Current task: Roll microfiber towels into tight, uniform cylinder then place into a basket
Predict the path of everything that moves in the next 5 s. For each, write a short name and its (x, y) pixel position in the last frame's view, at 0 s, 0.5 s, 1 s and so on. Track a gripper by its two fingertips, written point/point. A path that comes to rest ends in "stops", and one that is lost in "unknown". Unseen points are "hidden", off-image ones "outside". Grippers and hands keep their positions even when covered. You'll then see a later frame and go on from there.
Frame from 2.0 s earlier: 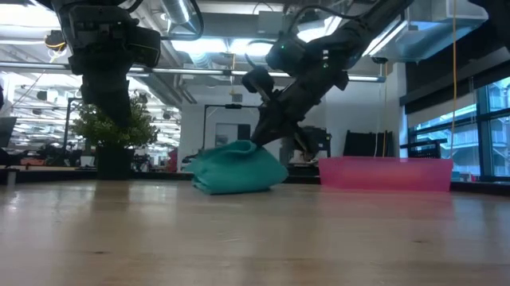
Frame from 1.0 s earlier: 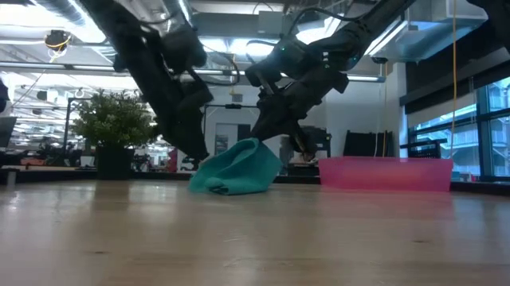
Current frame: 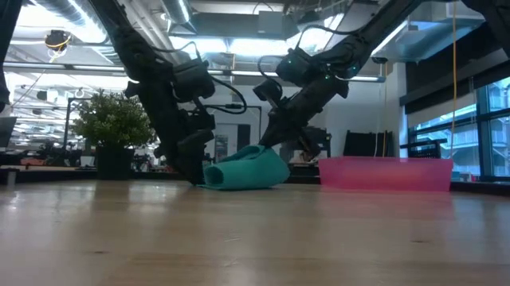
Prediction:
teal microfiber towel: (245, 170) (247, 173) (246, 174) (245, 175) (243, 178) (233, 178) stops
robot's left gripper: (193, 189)/(198, 189) (192, 190)/(197, 190) (193, 190)/(197, 191) (193, 190)/(197, 191) (193, 190)/(197, 191) (194, 163)/(199, 162) (206, 141)/(209, 138) (206, 142)/(210, 138) (205, 146)/(209, 143) (202, 180)/(207, 180) (193, 187)/(194, 187)
robot's right gripper: (257, 148)/(257, 148) (262, 153)/(263, 153) (255, 157)/(256, 157) (250, 151)/(256, 157) (243, 137)/(252, 150) (257, 157)/(268, 167) (266, 170)/(277, 179) (265, 160)/(275, 175) (266, 149)/(276, 157) (267, 164)/(277, 171) (266, 167)/(274, 175)

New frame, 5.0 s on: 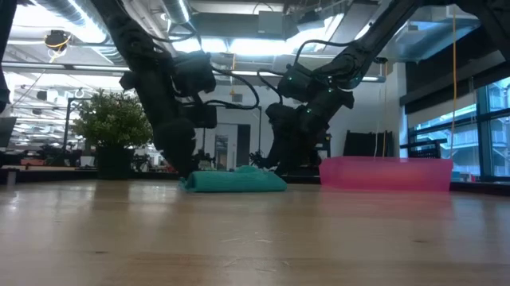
teal microfiber towel: (234, 180) (217, 182) (211, 183) stops
robot's left gripper: (193, 187)/(194, 187) (176, 188)/(172, 187) (190, 124)/(189, 119) (171, 108)/(168, 99) (171, 111)/(172, 102) (148, 102)/(139, 91) (152, 102)/(145, 93) (157, 102)/(151, 94) (162, 103)/(158, 95) (158, 109)/(154, 105) (161, 114)/(155, 111)
robot's right gripper: (266, 167)/(274, 175) (268, 154)/(272, 165) (286, 113)/(286, 123) (290, 80)/(284, 91) (290, 81)/(282, 89) (281, 113)/(268, 118) (262, 179)/(253, 173) (262, 199)/(254, 191) (258, 196)/(257, 195) stops

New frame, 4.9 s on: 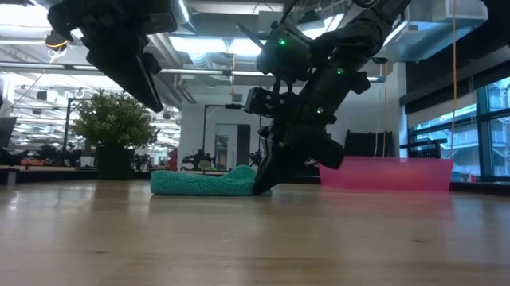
teal microfiber towel: (211, 183) (211, 183) (212, 184) (215, 185) (210, 182) (216, 172) (211, 168) (207, 170) stops
robot's left gripper: (160, 111)/(154, 108) (169, 153)/(162, 156) (169, 184)/(162, 191) (160, 203)/(159, 205) (150, 188)/(150, 188) (155, 168)/(155, 168) (158, 168)/(158, 168) (164, 165)/(164, 165) (165, 158)/(165, 158) (168, 157)/(168, 157) (172, 151)/(172, 151)
robot's right gripper: (258, 196)/(257, 196) (258, 196)/(258, 196) (257, 196)/(257, 196) (258, 196)/(258, 196) (266, 179)/(266, 179) (268, 157)/(268, 157) (251, 140)/(251, 141) (250, 149)/(250, 150) (246, 149)/(247, 150) (248, 151)/(249, 152) (252, 154)/(253, 155)

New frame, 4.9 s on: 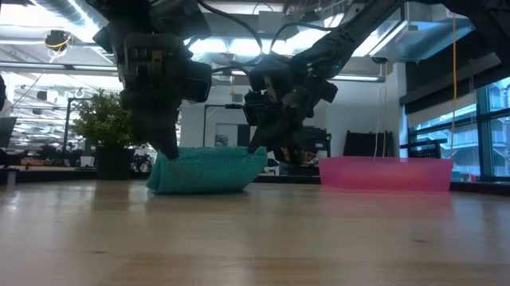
teal microfiber towel: (206, 170) (208, 168) (212, 170) (216, 173) (221, 177) (220, 176) (222, 177) (218, 183) (222, 180) stops
robot's left gripper: (172, 157)/(172, 157) (167, 150)/(167, 150) (181, 154)/(181, 154) (179, 164)/(179, 164) (176, 188)/(176, 188) (174, 195)/(174, 195) stops
robot's right gripper: (251, 153)/(251, 154) (255, 157)/(255, 158) (259, 160)/(259, 161) (259, 160)/(259, 161) (261, 161)/(262, 162) (252, 156)/(253, 157) (255, 161)/(255, 161) (256, 183)/(256, 184) (248, 177)/(254, 186) (250, 168)/(258, 177) (265, 139)/(272, 145)

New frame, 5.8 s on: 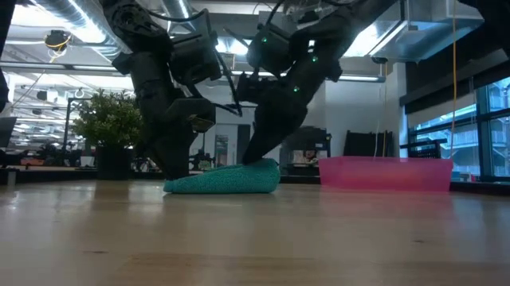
robot's left gripper: (178, 195)/(178, 195) (178, 195)/(178, 195) (179, 194)/(179, 194) (177, 195)/(181, 194) (181, 185)/(187, 182) (192, 139)/(198, 135) (174, 127)/(173, 124) (179, 165)/(177, 166) (181, 162)/(179, 163) (179, 163)/(178, 163) (184, 166)/(182, 167)
robot's right gripper: (246, 162)/(246, 163) (240, 172)/(240, 172) (246, 184)/(246, 182) stops

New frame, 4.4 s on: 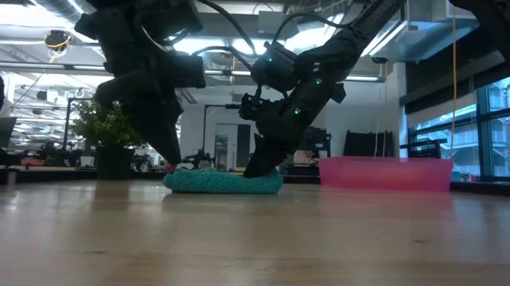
robot's left gripper: (178, 163)/(177, 163) (184, 161)/(182, 162) (181, 189)/(178, 193) (175, 199)/(175, 199) (174, 200)/(174, 200) (174, 200)/(174, 200) (174, 200)/(174, 200) (175, 200)/(175, 200) (177, 200)/(177, 200) (180, 176)/(180, 176) (193, 155)/(193, 155)
robot's right gripper: (243, 182)/(245, 182) (243, 182)/(245, 182) (243, 182)/(244, 182) (244, 182)/(245, 183) (237, 168)/(240, 170) (288, 172)/(281, 173) (285, 155)/(278, 157) (268, 149)/(257, 154) (274, 189)/(265, 187) (275, 196)/(268, 193) (277, 198)/(269, 195)

